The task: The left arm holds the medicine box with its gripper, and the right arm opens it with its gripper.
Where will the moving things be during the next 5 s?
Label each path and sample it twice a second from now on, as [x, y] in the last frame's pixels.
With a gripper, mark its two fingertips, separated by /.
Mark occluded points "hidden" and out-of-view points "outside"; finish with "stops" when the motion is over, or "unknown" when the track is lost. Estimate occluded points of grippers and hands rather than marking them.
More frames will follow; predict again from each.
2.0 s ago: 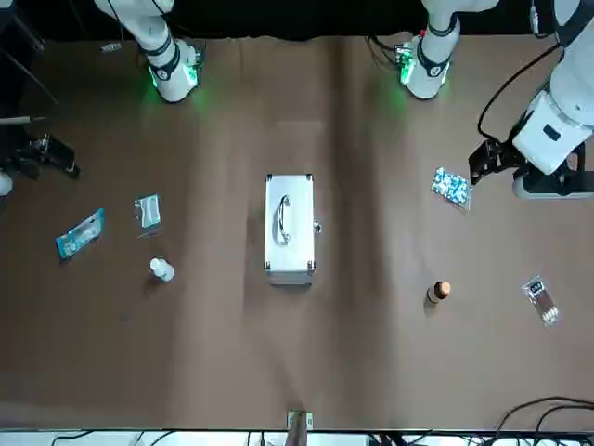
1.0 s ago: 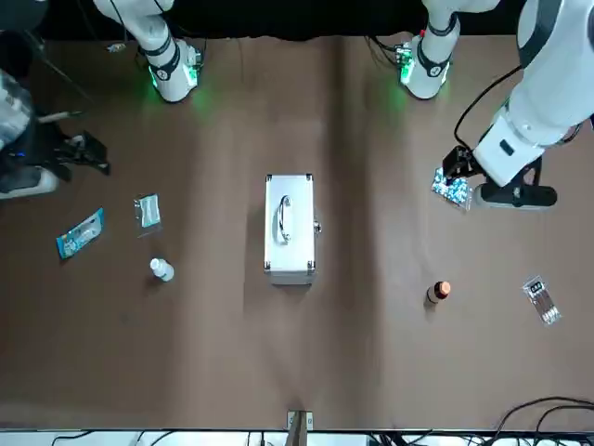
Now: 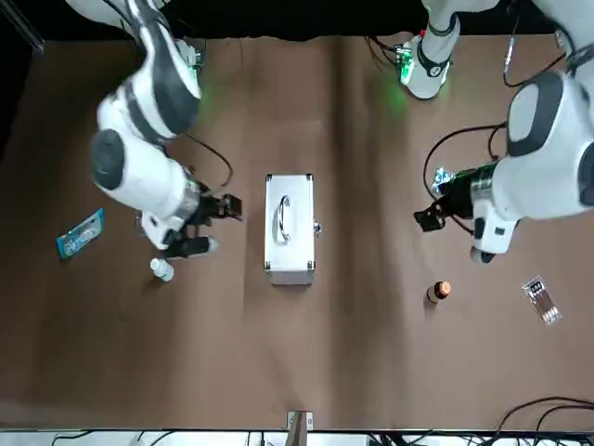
left gripper: [241, 216]/[237, 220] [286, 206]/[276, 209] [292, 213]/[279, 215] [291, 216]/[279, 217] [290, 218]/[280, 219] [289, 218]/[280, 219] [287, 218]/[281, 219] [286, 218]/[280, 219] [285, 218]/[279, 219] stops
right gripper: [422, 230]/[417, 218] [396, 245]/[391, 231] [371, 258]/[369, 242] [338, 249]/[337, 234] [321, 242]/[320, 228] [319, 239]/[319, 227] [317, 236]/[317, 225] stops

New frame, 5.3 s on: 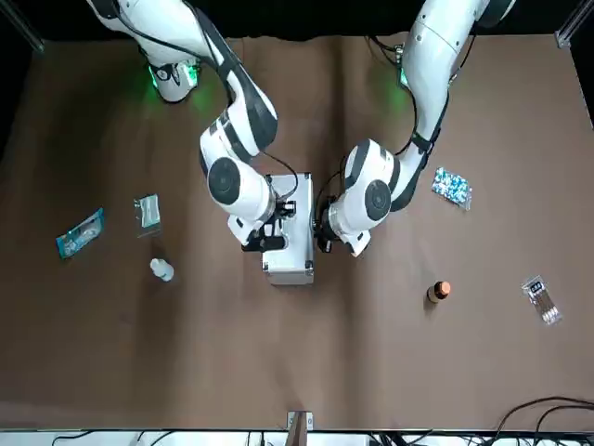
silver medicine box with hinged lid: [289, 228] [287, 227] [285, 226] [283, 225] [281, 225] [279, 224] [277, 224] stops
left gripper: [278, 216]/[273, 217] [270, 217]/[266, 219] [261, 217]/[258, 221] [252, 218]/[251, 223] [246, 220]/[245, 226] [242, 223]/[241, 229] [237, 226]/[236, 234] [222, 235]/[222, 242] [208, 244]/[208, 251] [161, 226]/[160, 234] [120, 202]/[119, 210]
right gripper: [316, 233]/[316, 225] [316, 233]/[316, 225] [316, 233]/[316, 225] [316, 233]/[316, 225] [316, 233]/[316, 225] [316, 235]/[316, 223] [322, 241]/[322, 222] [340, 248]/[341, 231] [359, 255]/[360, 240] [402, 249]/[399, 239] [446, 237]/[442, 227]

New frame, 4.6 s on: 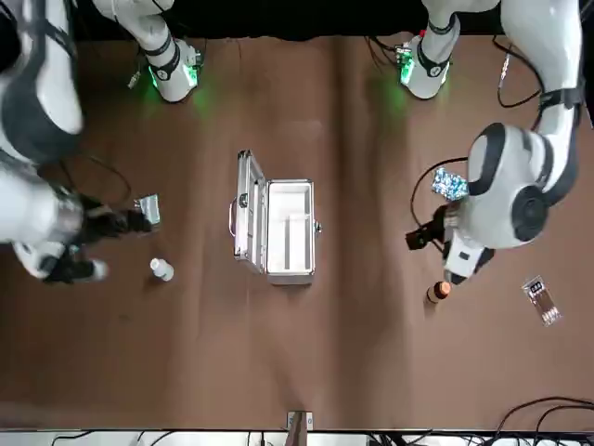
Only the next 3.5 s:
left gripper: [150, 221]/[149, 230] [113, 197]/[111, 205] [75, 174]/[72, 181] [73, 162]/[70, 169] [72, 151]/[67, 158] [65, 149]/[61, 155] [58, 148]/[54, 155] [54, 148]/[50, 154]
right gripper: [411, 248]/[407, 238] [454, 234]/[451, 225] [497, 220]/[495, 212] [498, 203]/[495, 195] [498, 186]/[495, 178] [494, 184]/[491, 175] [490, 183]/[487, 175] [487, 183]/[484, 175]

